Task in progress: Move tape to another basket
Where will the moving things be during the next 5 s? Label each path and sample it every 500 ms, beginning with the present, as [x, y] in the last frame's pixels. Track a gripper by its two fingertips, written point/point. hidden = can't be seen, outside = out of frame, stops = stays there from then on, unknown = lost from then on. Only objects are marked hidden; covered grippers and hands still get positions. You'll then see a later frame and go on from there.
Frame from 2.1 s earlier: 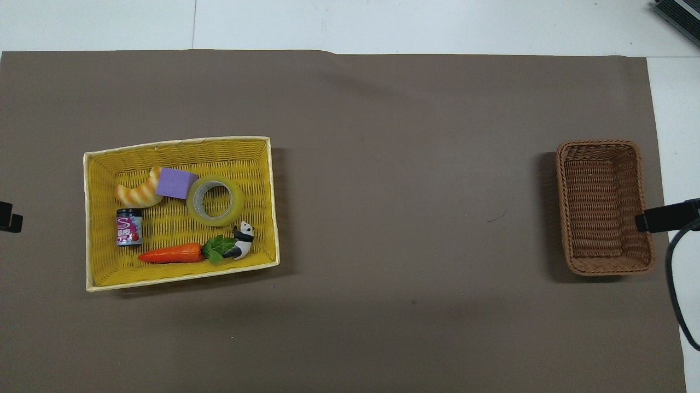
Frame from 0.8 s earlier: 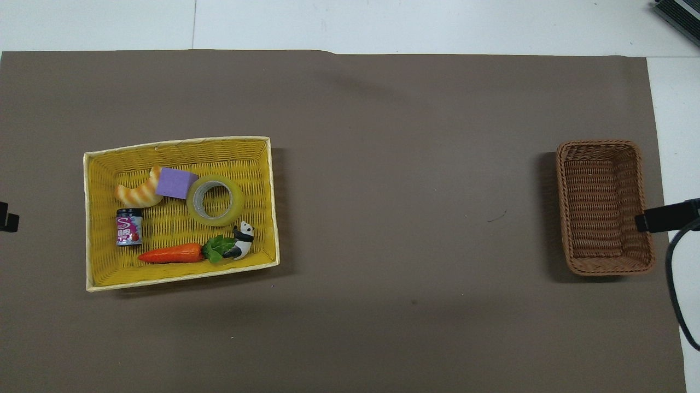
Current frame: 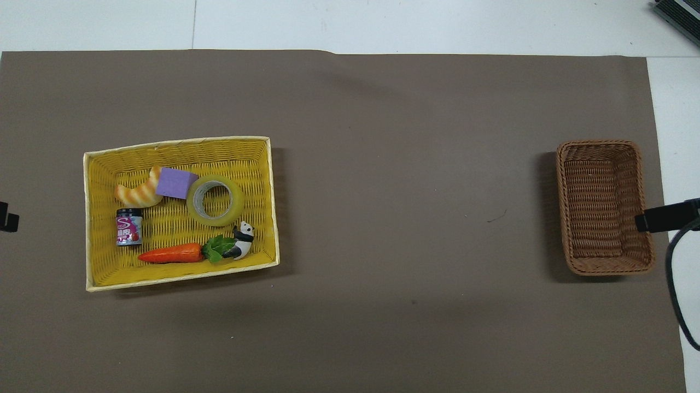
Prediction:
robot's left gripper: [9, 223]/outside [9, 223]/outside [11, 223]/outside [17, 220]/outside [95, 206]/[31, 212] [133, 201]/[77, 207] [144, 198]/[91, 204] [154, 196]/[104, 201] [156, 194]/[106, 199] [188, 194]/[144, 201] [217, 195]/[178, 205]

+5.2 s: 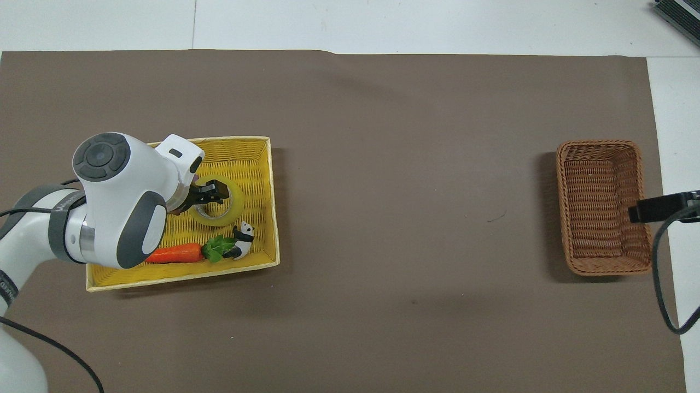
yellow tape roll: [215, 201] [217, 200] [215, 193] [211, 183] [231, 185] [284, 197] [324, 215] [357, 225] [375, 225] [384, 231] [389, 234]
robot's left gripper: [219, 198]/[179, 209] [214, 207]/[196, 212] [202, 198]/[192, 201] [187, 189]/[176, 192] [215, 193]/[205, 196] [269, 207]/[259, 211] [310, 223]/[299, 227] [342, 234]/[332, 237] [363, 233]/[352, 236] [369, 237]/[357, 240] [367, 218]/[322, 234]
robot's right gripper: [699, 210]/[635, 214] [699, 208]/[636, 217] [698, 209]/[635, 218] [633, 219]/[582, 227] [552, 233]/[510, 226] [478, 239]/[439, 224] [425, 239]/[387, 219] [418, 241]/[379, 222] [416, 249]/[377, 231] [398, 249]/[383, 242] [394, 251]/[394, 251]

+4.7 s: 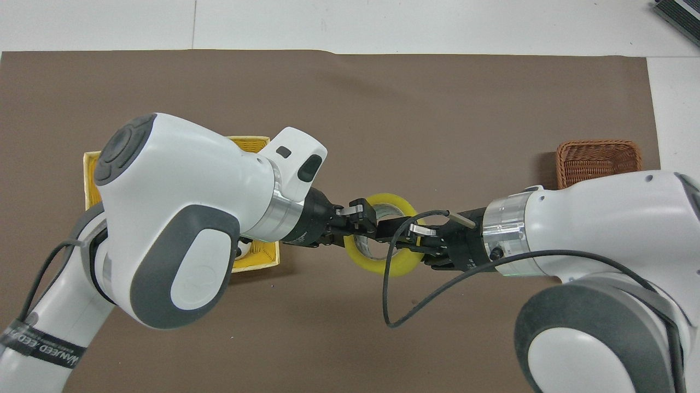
yellow tape roll: [385, 235] [393, 234] [521, 207] [605, 191] [617, 195] [611, 207] [608, 213] [607, 214] [608, 214] stops
robot's left gripper: [373, 232]/[348, 239] [350, 205]/[305, 227] [295, 195]/[249, 216] [195, 177]/[142, 191] [98, 197]/[37, 200] [88, 192]/[27, 194] [88, 192]/[27, 194] [88, 192]/[27, 194] [88, 192]/[27, 194] [84, 192]/[23, 194] [83, 191]/[22, 194]
robot's right gripper: [398, 252]/[388, 248] [399, 247]/[399, 247] [522, 219]/[522, 219] [616, 197]/[616, 197] [622, 199]/[622, 199] [616, 210]/[616, 210] [614, 216]/[614, 216] [613, 217]/[611, 217] [628, 214]/[606, 216] [652, 194]/[624, 197] [652, 171]/[617, 181]

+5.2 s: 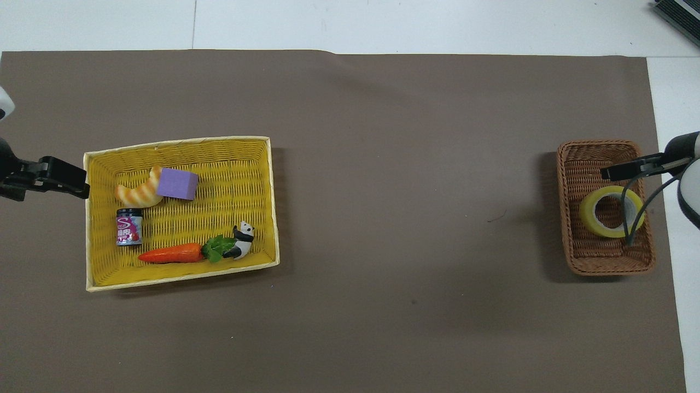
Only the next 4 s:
robot's right gripper: [648, 163]/[607, 173] [625, 182]/[575, 184] [699, 204]/[637, 205] outside/[636, 203] [699, 200]/[635, 203] outside/[639, 205] outside/[645, 197] stops

